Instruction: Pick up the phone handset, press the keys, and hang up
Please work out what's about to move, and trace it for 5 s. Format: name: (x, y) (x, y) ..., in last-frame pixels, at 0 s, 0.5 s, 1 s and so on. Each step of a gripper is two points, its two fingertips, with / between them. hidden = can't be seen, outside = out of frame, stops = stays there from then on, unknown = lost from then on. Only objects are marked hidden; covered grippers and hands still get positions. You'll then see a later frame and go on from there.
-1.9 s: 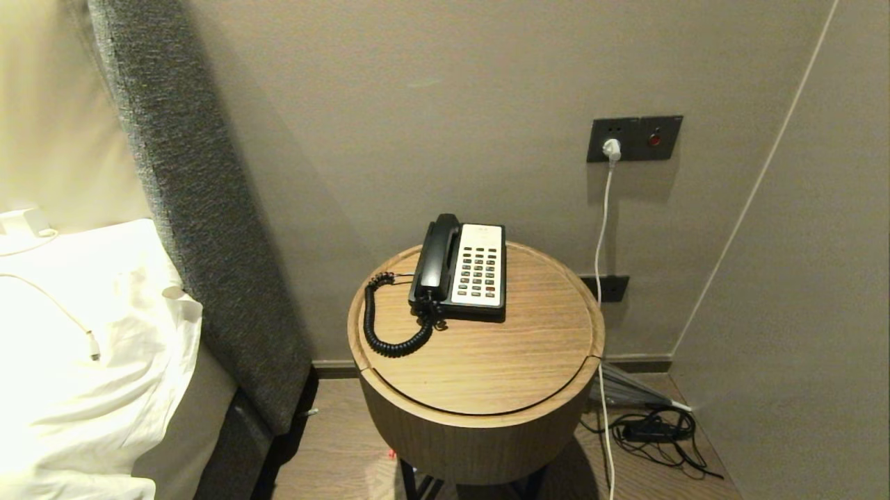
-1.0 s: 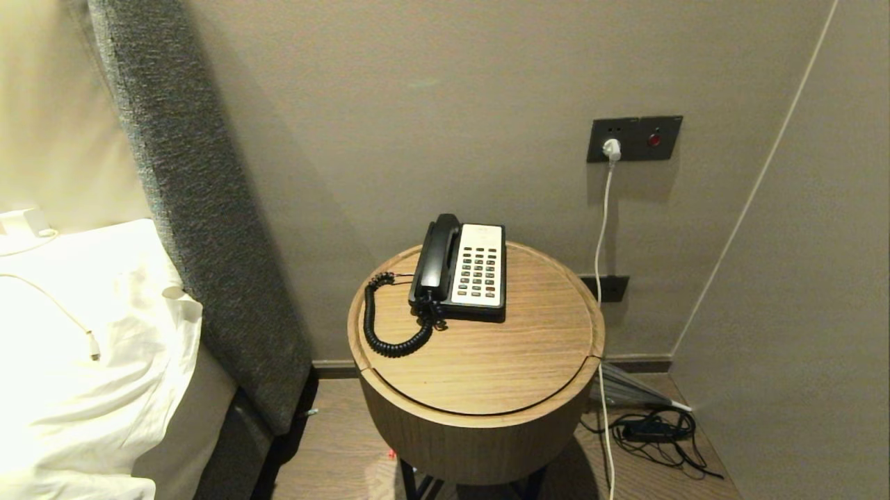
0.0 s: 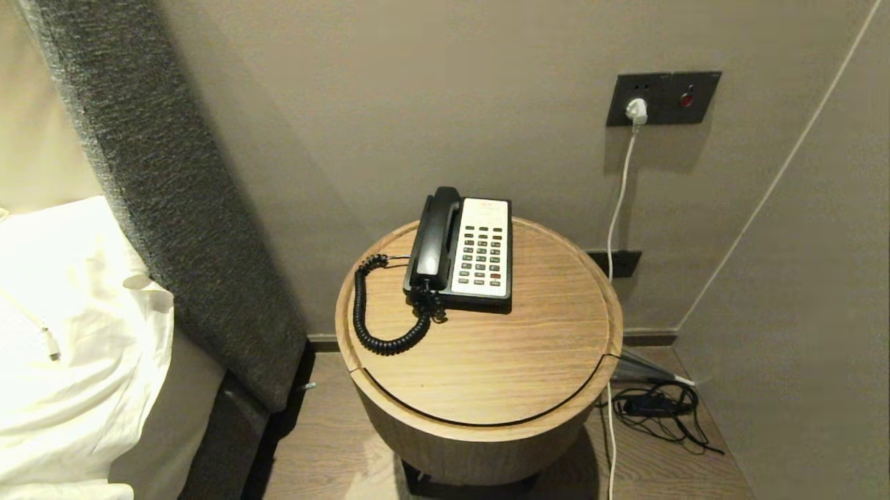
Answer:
black phone handset: (435, 239) (434, 228) (433, 217) stops
telephone base with white keypad: (462, 254) (462, 244) (463, 233) stops
robot's left gripper: outside outside outside outside outside outside (190, 148)/(192, 148) (365, 160)/(368, 161) (393, 174)/(441, 182) (397, 179)/(466, 194) (396, 191)/(469, 211)

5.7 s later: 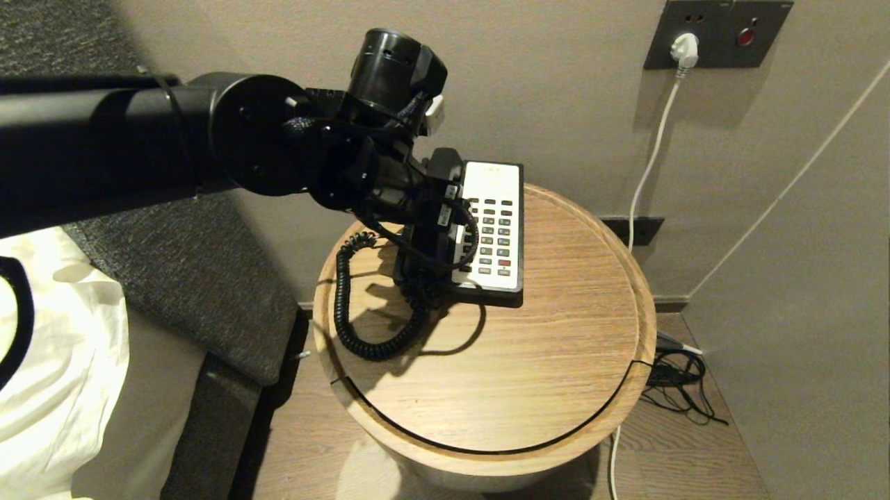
black phone handset: (432, 215) (431, 215) (427, 212) (413, 199) (389, 167) (326, 143) (250, 122) (170, 98) (56, 33) (26, 27) (23, 36)
robot's left gripper: (394, 188)/(468, 206) (399, 188)/(460, 202) (414, 191)/(445, 198) (405, 175)/(436, 180) (381, 134)/(416, 131) (371, 95)/(407, 76) (308, 37)/outside (188, 84)/(210, 29) outside outside outside

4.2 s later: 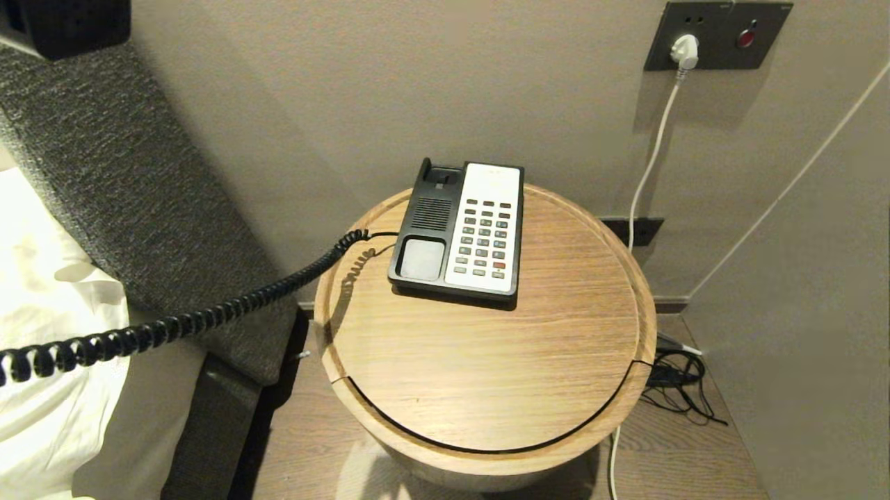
black phone handset: (28, 19) (25, 31) (22, 39) (23, 49) (26, 54) (28, 57) (32, 60) (33, 66) (37, 76) stops
robot's right gripper: outside outside outside outside outside (857, 200)/(858, 200) (612, 174)/(614, 174) (499, 199)/(501, 199) (486, 218)/(488, 218) (482, 222)/(484, 222) (486, 230)/(488, 230)

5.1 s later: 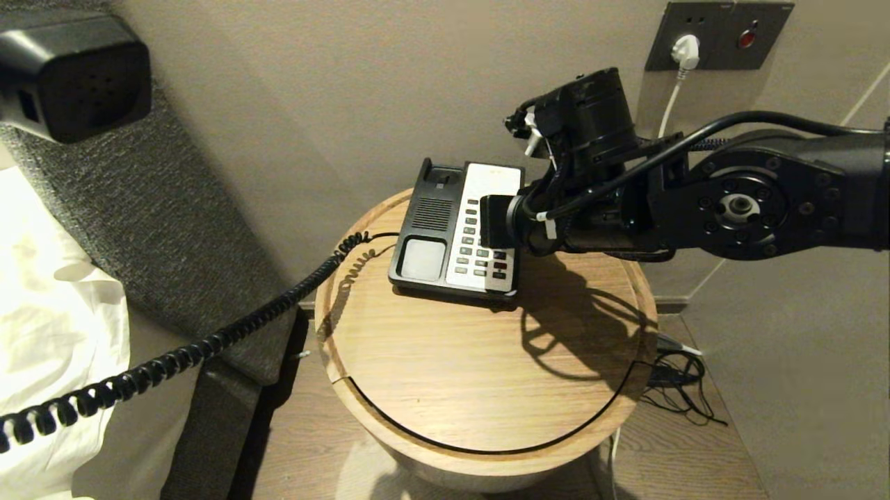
black phone handset: (36, 79) (35, 81) (34, 83) (33, 85) (35, 90) (35, 93) (36, 105) (36, 112) (37, 115) stops
robot's right gripper: (487, 232)/(489, 232) (495, 235)/(497, 235) (501, 218)/(503, 218) (502, 224)/(504, 224) (498, 233)/(500, 233) (500, 230)/(502, 230) (497, 237)/(499, 237) (503, 260)/(505, 260) (506, 270)/(508, 270) (503, 269)/(505, 269) (498, 272)/(500, 272)

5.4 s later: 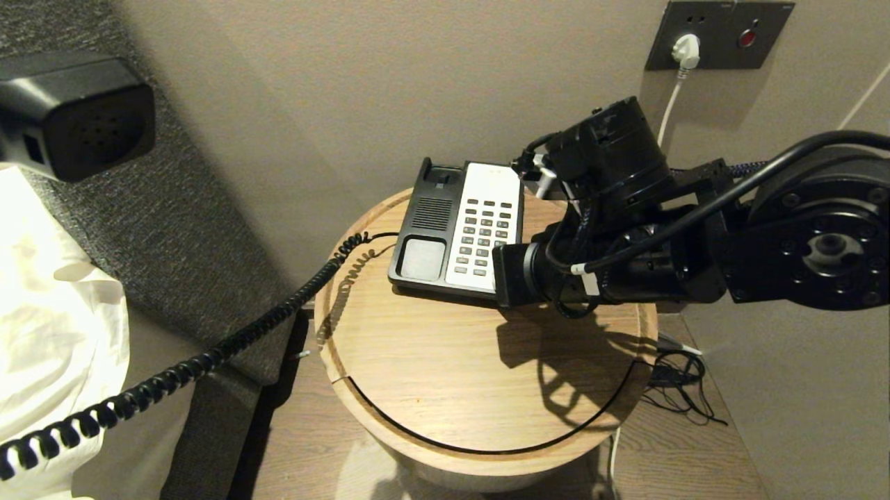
black phone handset: (38, 121) (39, 126) (39, 127) (42, 134) (44, 143) (43, 145) (42, 146) (41, 148) stops
robot's right gripper: (497, 276)/(499, 275) (497, 275)/(499, 275) (502, 259)/(503, 259) (515, 264)/(517, 263) (496, 269)/(498, 269) (492, 276)/(493, 275) (490, 261)/(492, 261) (491, 264)/(493, 263) (493, 267)/(495, 267) (496, 276)/(497, 276) (498, 273)/(500, 273)

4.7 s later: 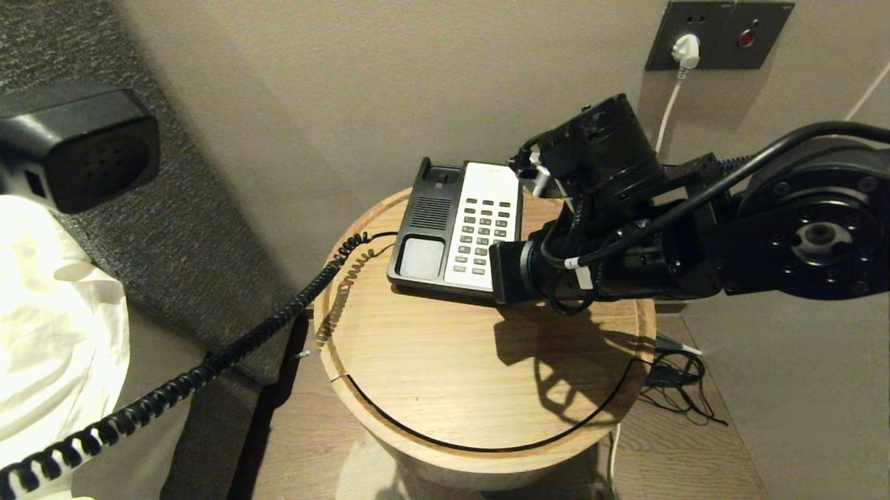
black phone handset: (39, 153) (39, 153) (39, 153) (39, 154) (43, 160) (46, 166) (47, 172) stops
robot's right gripper: (496, 276)/(498, 276) (499, 272)/(501, 272) (495, 267)/(497, 267) (495, 273)/(496, 272) (503, 265)/(505, 265) (521, 263)/(523, 263) (505, 267)/(506, 267) (497, 267)/(499, 267) stops

